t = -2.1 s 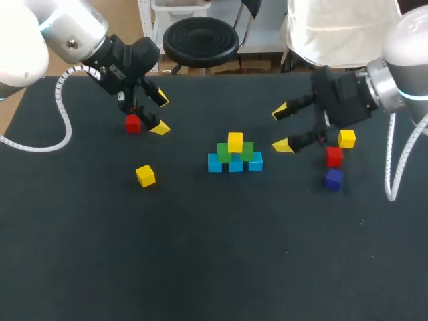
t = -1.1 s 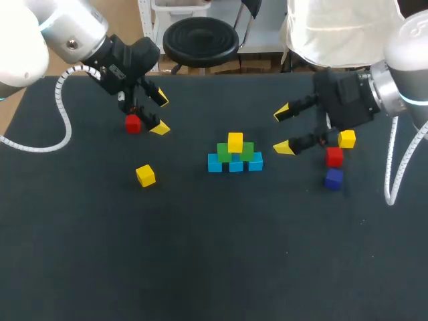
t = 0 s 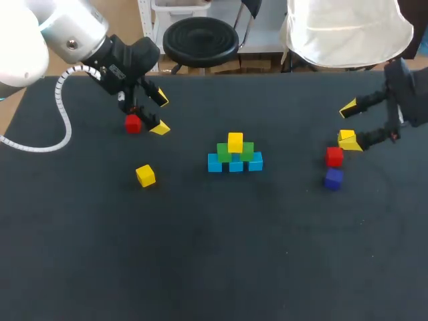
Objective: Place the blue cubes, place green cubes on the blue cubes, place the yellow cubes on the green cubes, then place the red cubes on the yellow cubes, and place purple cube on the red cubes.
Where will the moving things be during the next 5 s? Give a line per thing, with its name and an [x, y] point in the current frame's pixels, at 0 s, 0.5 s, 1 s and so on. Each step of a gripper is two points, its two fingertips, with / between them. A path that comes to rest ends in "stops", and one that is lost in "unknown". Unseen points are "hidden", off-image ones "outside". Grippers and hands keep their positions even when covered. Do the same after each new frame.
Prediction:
yellow cube: [346, 138] [346, 138] [346, 138] [346, 138] [346, 138] [346, 138] [346, 138] [346, 138] [344, 135] [344, 134] [349, 122]
robot's right gripper: [342, 144]/[343, 115] [371, 151]/[369, 121] [372, 149]/[367, 122] [369, 145]/[363, 119] [370, 149]/[360, 120] [361, 151]/[352, 125] [354, 146]/[345, 121] [350, 145]/[343, 123] [347, 141]/[343, 129] [347, 138]/[342, 126] [352, 127]/[349, 118]

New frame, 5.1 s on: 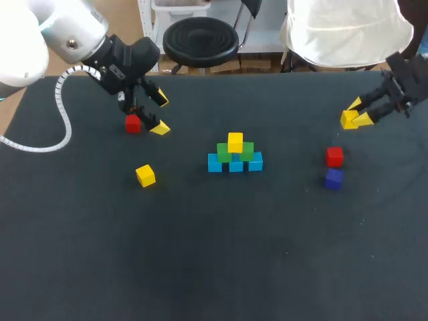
yellow cube: [350, 120] [338, 108] [338, 110] [316, 114] [293, 118] [272, 123] [259, 132] [259, 142] [256, 143] stops
robot's right gripper: [353, 123]/[350, 114] [341, 111]/[338, 102] [342, 113]/[338, 103] [309, 117]/[306, 107] [278, 125]/[276, 115] [276, 126]/[273, 117] [261, 135]/[259, 124] [261, 145]/[259, 135] [259, 146]/[257, 137] stops

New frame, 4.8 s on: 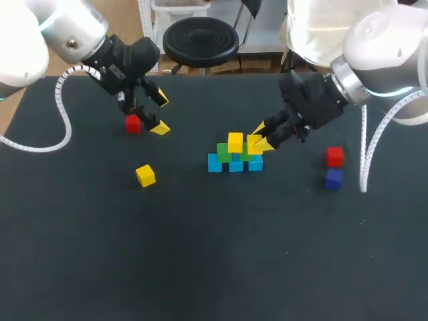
robot's left gripper: [164, 104]/[165, 130] [164, 104]/[165, 130] [164, 104]/[165, 130] [164, 104]/[165, 130] [164, 104]/[165, 130] [164, 104]/[165, 130] [164, 104]/[165, 130] [164, 104]/[165, 130] [164, 104]/[165, 130] [137, 113]/[146, 138] [127, 154]/[146, 177]
robot's right gripper: [257, 147]/[256, 138] [254, 146]/[253, 137] [254, 146]/[253, 137] [252, 145]/[251, 136] [252, 145]/[251, 136] [252, 148]/[251, 133] [255, 151]/[251, 124] [275, 151]/[270, 122] stops

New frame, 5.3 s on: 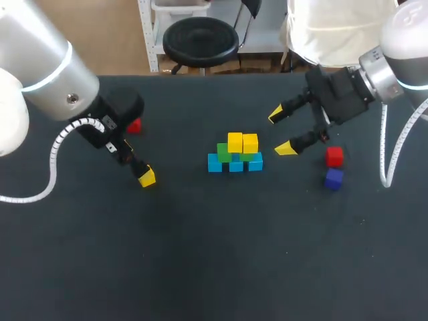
yellow cube: [146, 176] [146, 176] [146, 176] [146, 176] [146, 176] [146, 176] [147, 177] [149, 179] [148, 178] [153, 173] [169, 156]
robot's left gripper: [128, 153]/[147, 176] [123, 160]/[141, 182] [126, 157]/[141, 183] [134, 161]/[151, 188] [135, 164]/[152, 190] [137, 166]/[152, 189] [142, 174]/[147, 182] [134, 167]/[150, 187] [138, 168]/[152, 186] [146, 171]/[152, 179] [165, 151]/[168, 161]

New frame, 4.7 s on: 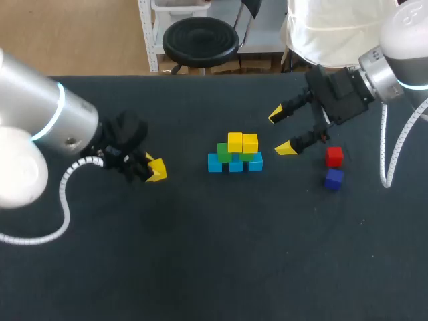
yellow cube: [157, 170] [173, 152] [182, 141] [187, 137] [202, 129] [206, 132] [210, 135] [212, 136] [215, 137] stops
robot's left gripper: [153, 165]/[157, 175] [171, 145]/[173, 156] [179, 135]/[180, 146] [183, 128]/[184, 139] [202, 124]/[203, 134] [208, 128]/[209, 138] [206, 130]/[208, 140] [208, 130]/[209, 140] [211, 131]/[213, 141] [214, 131]/[215, 140] [214, 134]/[215, 143]

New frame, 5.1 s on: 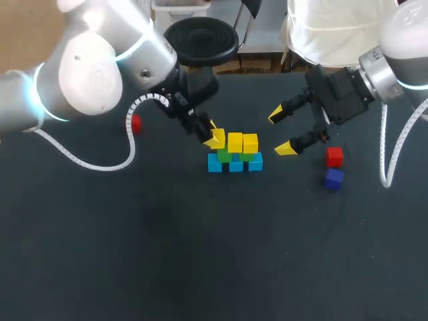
robot's left gripper: [214, 134]/[215, 143] [213, 133]/[215, 142] [213, 133]/[214, 142] [215, 137]/[216, 146] [215, 137]/[216, 146] [216, 136]/[217, 146] [217, 137]/[218, 147] [217, 138]/[219, 148] [218, 138]/[219, 148] [217, 137]/[219, 149] [216, 126]/[221, 152]

